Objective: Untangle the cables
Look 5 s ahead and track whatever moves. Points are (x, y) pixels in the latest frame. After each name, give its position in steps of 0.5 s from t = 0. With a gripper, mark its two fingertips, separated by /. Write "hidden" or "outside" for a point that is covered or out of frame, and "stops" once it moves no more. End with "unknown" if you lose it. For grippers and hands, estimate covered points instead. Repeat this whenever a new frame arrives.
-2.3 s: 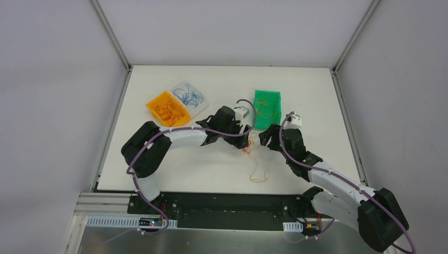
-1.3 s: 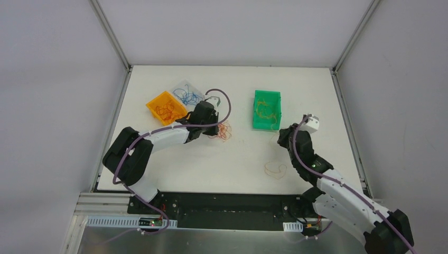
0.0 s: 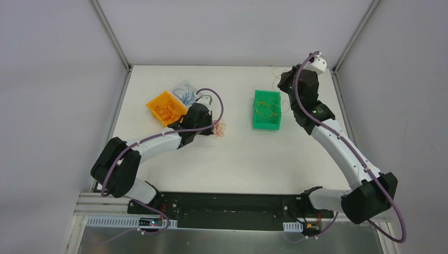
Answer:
orange cable: (218, 129) (218, 129) (218, 130) (219, 130) (222, 130) (231, 133) stops
thin yellow cable: (279, 97) (275, 102) (270, 107) (267, 110) stops
thin yellow cable: (219, 129) (219, 129) (220, 129) (220, 129) (224, 130) (233, 132) stops
robot's left gripper: (213, 126)/(213, 126) (213, 126)/(213, 126) (213, 127)/(214, 127) (214, 127)/(214, 127) (219, 128)/(220, 128) (228, 130)/(228, 130) stops
robot's right gripper: (284, 74)/(284, 74) (279, 79)/(279, 79) (278, 104)/(278, 104) (268, 109)/(268, 109) (265, 106)/(277, 109) (261, 110)/(278, 114) (270, 104)/(285, 111) (273, 102)/(282, 107) (272, 106)/(272, 106) (266, 111)/(266, 111) (265, 99)/(276, 103)

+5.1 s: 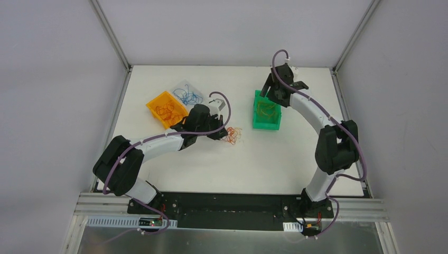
orange cable: (231, 135) (235, 136) (239, 138) (232, 137) (222, 134) (213, 135) (212, 133) (213, 133) (214, 136) (211, 138) (207, 139)
thin yellow cable: (234, 135) (238, 135) (242, 137) (256, 135) (276, 130) (281, 119) (273, 114) (268, 114) stops
robot's left gripper: (228, 132)/(228, 133) (231, 133)/(231, 133) (236, 135)/(236, 135) (238, 135)/(238, 135) (221, 130)/(221, 130) (206, 127)/(207, 127) (209, 125)/(209, 125) (210, 126)/(210, 126) (200, 126)/(219, 130) (208, 136)/(225, 141) (213, 140)/(213, 140)
robot's right gripper: (265, 95)/(279, 101) (253, 121)/(264, 124) (248, 135)/(254, 136) (249, 133)/(249, 133) (279, 128)/(279, 128) (294, 125)/(294, 125) (276, 105)/(276, 105) (267, 111)/(275, 114) (271, 106)/(287, 114) (272, 117)/(287, 124) (274, 115)/(288, 123)

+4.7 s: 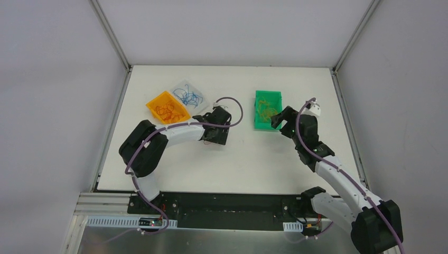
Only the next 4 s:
orange cable: (211, 139) (205, 138) (191, 129) (177, 121) (168, 114) stops
robot's left gripper: (209, 138)/(222, 141) (207, 133)/(208, 133) (168, 114)/(168, 114) (165, 109)/(165, 109) (159, 109)/(174, 101) (155, 127)/(173, 115) (153, 146)/(169, 134) (154, 146)/(170, 135) (149, 140)/(166, 130)
robot's right gripper: (273, 117)/(287, 124) (274, 115)/(288, 123) (274, 116)/(288, 123) (274, 116)/(288, 124) (273, 117)/(287, 125) (276, 115)/(291, 123) (286, 134)/(302, 142) (290, 135)/(306, 143) (291, 131)/(309, 139)

